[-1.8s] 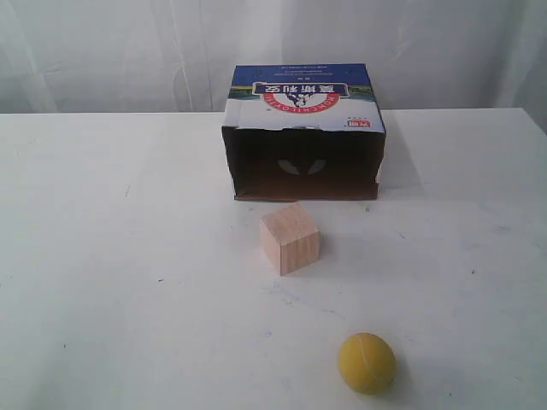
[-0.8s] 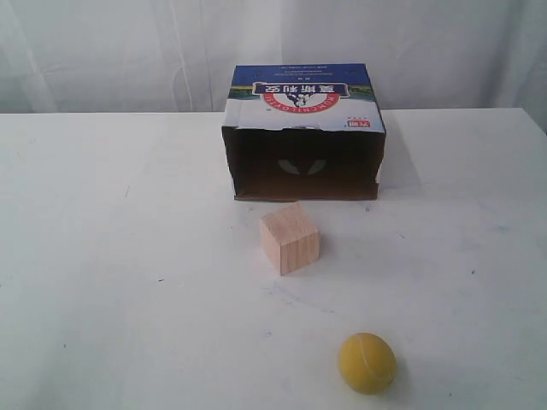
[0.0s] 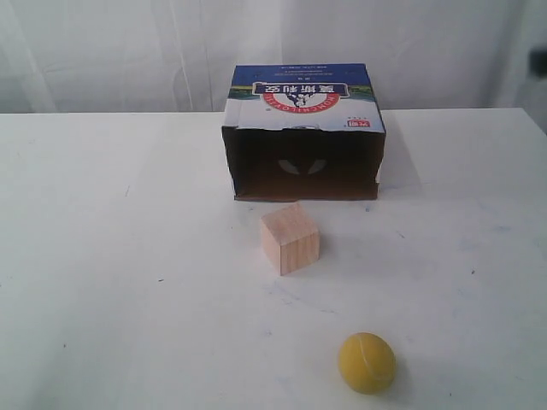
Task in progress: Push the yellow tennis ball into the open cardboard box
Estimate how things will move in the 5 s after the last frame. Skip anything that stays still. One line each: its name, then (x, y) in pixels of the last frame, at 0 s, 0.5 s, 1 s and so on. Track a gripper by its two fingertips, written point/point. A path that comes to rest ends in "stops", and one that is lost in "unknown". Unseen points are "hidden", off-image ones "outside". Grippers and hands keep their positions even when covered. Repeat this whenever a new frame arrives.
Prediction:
yellow tennis ball: (367, 363) (367, 363) (367, 363) (373, 343) (377, 316) (380, 288) (379, 271) (374, 251) (363, 243) (360, 234) (356, 225)
robot's right gripper: outside (406, 274)/(406, 274) (360, 350)/(360, 350) (372, 299)/(373, 299) (369, 270)/(369, 270) (392, 257)/(392, 257) (380, 247)/(380, 247) (389, 238)/(389, 238) (375, 208)/(375, 208) (346, 217)/(346, 217) (353, 199)/(353, 199)

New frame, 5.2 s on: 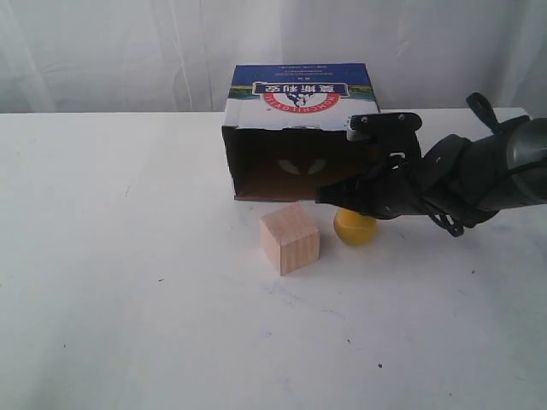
yellow tennis ball: (356, 224) (352, 227) (351, 218) (346, 211) (341, 203) (338, 199) (330, 199) (327, 190) (327, 185) (329, 179) (331, 174)
robot's right gripper: (353, 197)/(353, 197) (335, 213)/(335, 213) (342, 197)/(342, 197) (332, 169)/(332, 169) (325, 189)/(325, 189) (337, 176)/(337, 176) (329, 170)/(329, 170) (335, 178)/(335, 178) (342, 155)/(343, 155) (323, 167)/(323, 167) (320, 199)/(320, 199)

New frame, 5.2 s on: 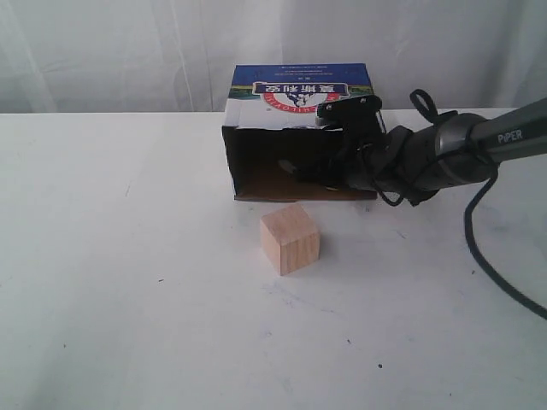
yellow tennis ball: (332, 172) (321, 170) (303, 159) (281, 142) (261, 131) (267, 135) (284, 133) (282, 130) (268, 130) (257, 131) (265, 132)
robot's right gripper: (331, 170)/(331, 170) (313, 199)/(313, 199) (325, 168)/(325, 168) (338, 196)/(338, 196) outside outside outside outside outside outside outside

